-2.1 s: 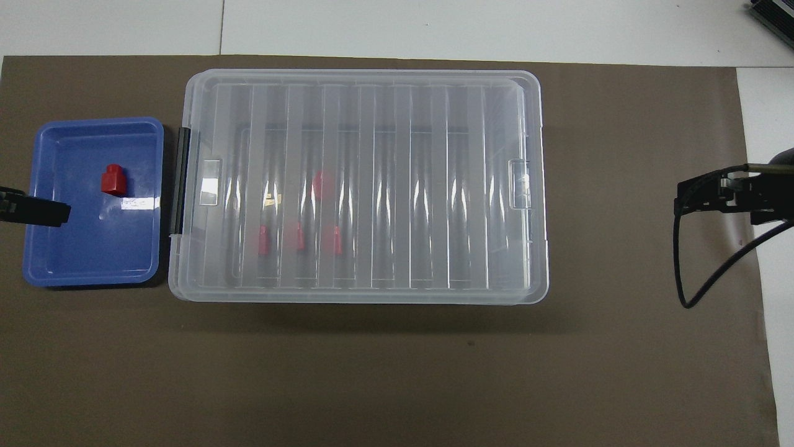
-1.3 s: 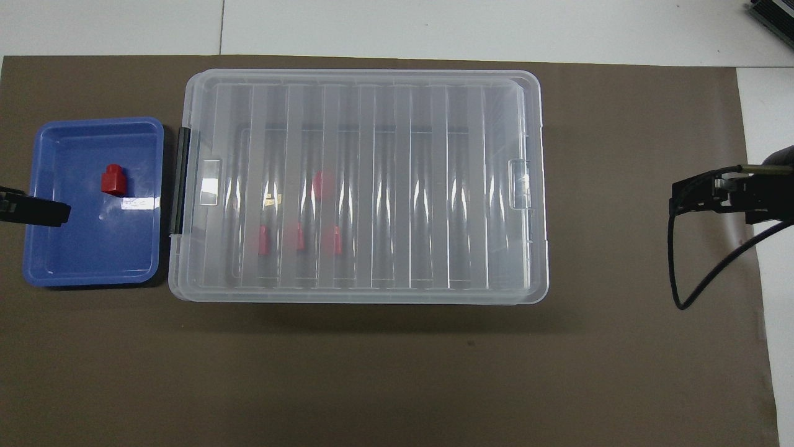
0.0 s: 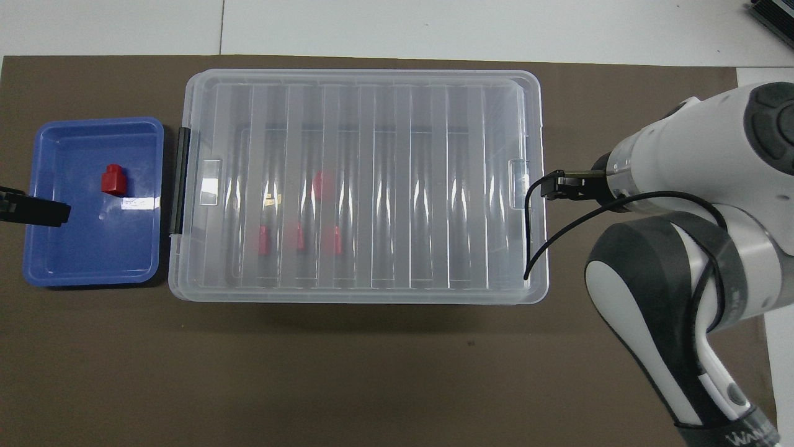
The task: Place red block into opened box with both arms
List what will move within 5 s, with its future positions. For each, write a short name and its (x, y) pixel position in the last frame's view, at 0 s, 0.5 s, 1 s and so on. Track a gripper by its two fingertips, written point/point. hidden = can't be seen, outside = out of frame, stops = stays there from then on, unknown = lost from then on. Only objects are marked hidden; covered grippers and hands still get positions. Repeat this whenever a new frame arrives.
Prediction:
clear plastic lid: (363, 186) (363, 186) (364, 186) (376, 186) (397, 186) (430, 188) (465, 189) (491, 190) (496, 190) (501, 190) (502, 190)
robot's left gripper: (58, 211)/outside (58, 211)/outside (58, 211)/outside (58, 211)/outside (58, 211)/outside (58, 211)/outside (29, 215)/outside (20, 205)/outside (59, 179)/outside (91, 188)/(37, 188) (114, 180)/(65, 182)
robot's right gripper: (601, 196)/(552, 192) (573, 198)/(531, 196) (573, 201)/(533, 199) (584, 200)/(540, 199) (617, 192)/(566, 195) (652, 190)/(601, 198) (680, 192)/(631, 205) (703, 192)/(658, 210) (707, 192)/(661, 212) (714, 193)/(669, 212) (718, 194)/(671, 211)

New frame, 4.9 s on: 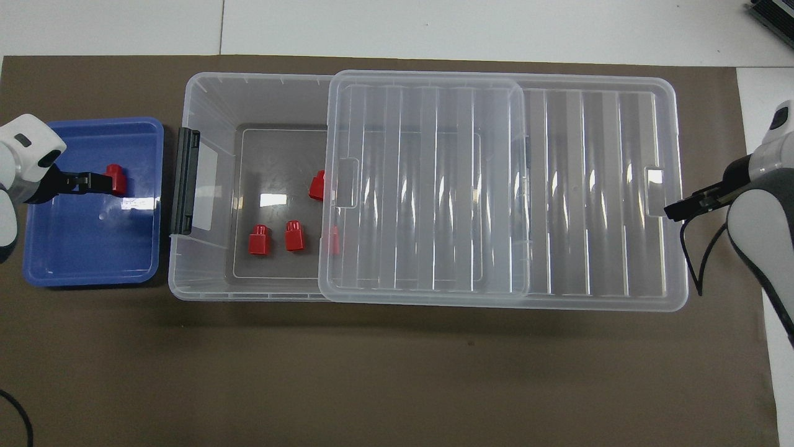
red block: (114, 180) (114, 180) (114, 180) (114, 180) (112, 180) (89, 180) (89, 174) (182, 169) (220, 163) (252, 166) (273, 175)
robot's left gripper: (104, 185)/(54, 187) (119, 175)/(71, 177) (130, 174)/(85, 176) (127, 174)/(96, 175) (121, 175)/(105, 175) (91, 172)/(73, 173) (86, 165)/(66, 168) (209, 162)/(190, 169) (246, 144)/(228, 152) (258, 154)/(241, 160) (279, 166)/(264, 171)
robot's right gripper: (716, 192)/(670, 211) (716, 207)/(661, 218) (697, 210)/(636, 210) (736, 213)/(667, 208) (736, 213)/(667, 208) (737, 216)/(667, 212) (745, 219)/(675, 213) (748, 220)/(678, 214) stops

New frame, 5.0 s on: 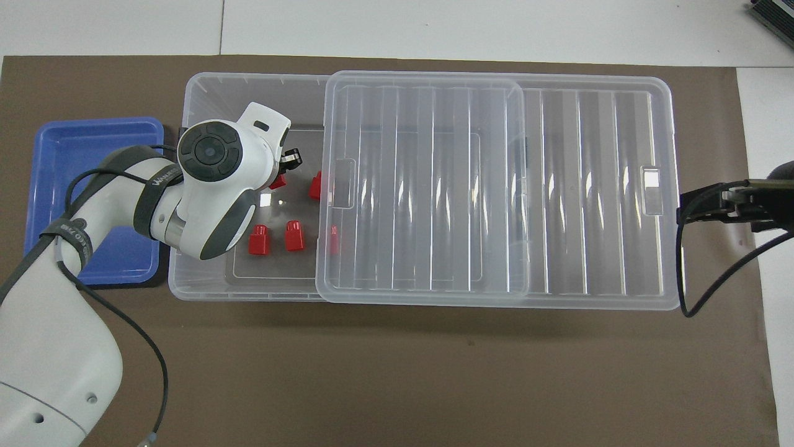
robot's left gripper: (279, 166)/(264, 171) (281, 167)/(266, 172) (277, 165)/(262, 169) (275, 164)/(261, 169) (278, 163)/(255, 170) (282, 162)/(247, 173) (271, 152)/(234, 165) (260, 146)/(221, 164) (220, 146)/(166, 165) (99, 151)/(26, 158) (27, 206)/outside
robot's right gripper: (753, 223)/(683, 216) (752, 224)/(682, 217) (752, 224)/(682, 217) (751, 225)/(682, 218) (751, 225)/(682, 218) (751, 225)/(682, 218) (733, 214)/(690, 209) (712, 200)/(712, 200) (708, 189)/(708, 189) (692, 177)/(691, 177) (684, 171)/(684, 171)

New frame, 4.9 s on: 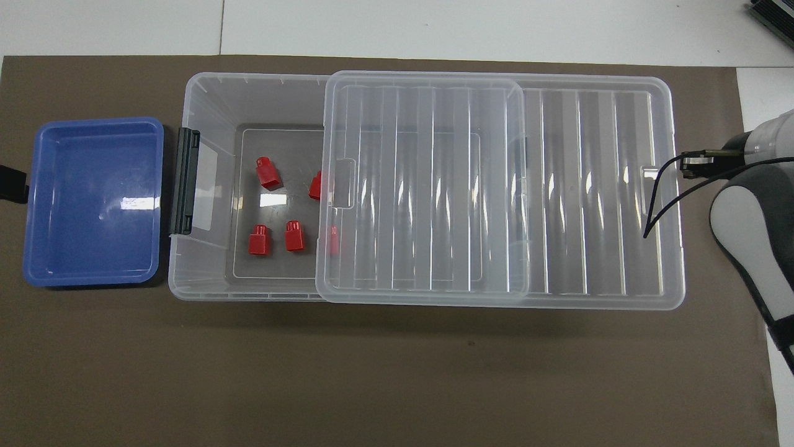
clear plastic lid: (500, 190) (483, 190) (447, 189) (406, 188) (380, 187) (367, 187) stops
robot's left gripper: (15, 192)/outside (52, 215)/outside (52, 240)/outside stops
robot's right gripper: (689, 172)/(688, 172) (668, 172)/(668, 172) (631, 173)/(631, 173) (588, 178)/(588, 178) (563, 184)/(562, 184) (549, 188)/(549, 189) (548, 190)/(548, 190) (548, 190)/(547, 190) (552, 190)/(552, 191) (620, 198)/(602, 200) (729, 201)/(667, 200)

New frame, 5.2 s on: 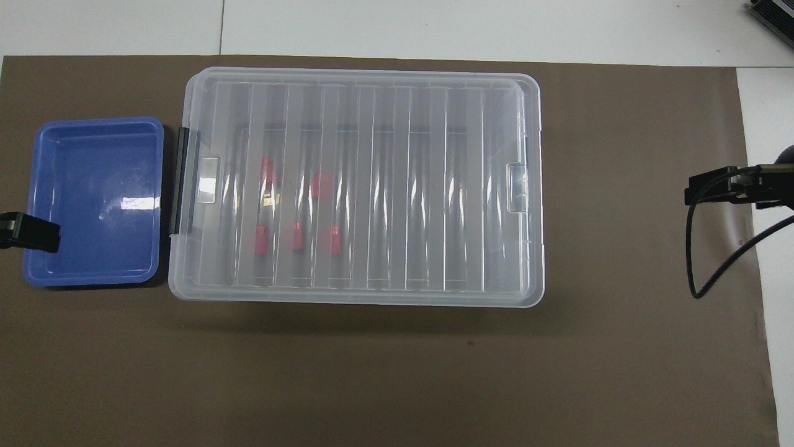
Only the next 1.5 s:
robot's left gripper: (48, 242)/outside (60, 242)/outside (77, 241)/(3, 239) (82, 241)/(9, 238)
robot's right gripper: (755, 200)/(689, 197) (778, 210)/(708, 204) (776, 213)/(705, 207) (772, 213)/(702, 208)

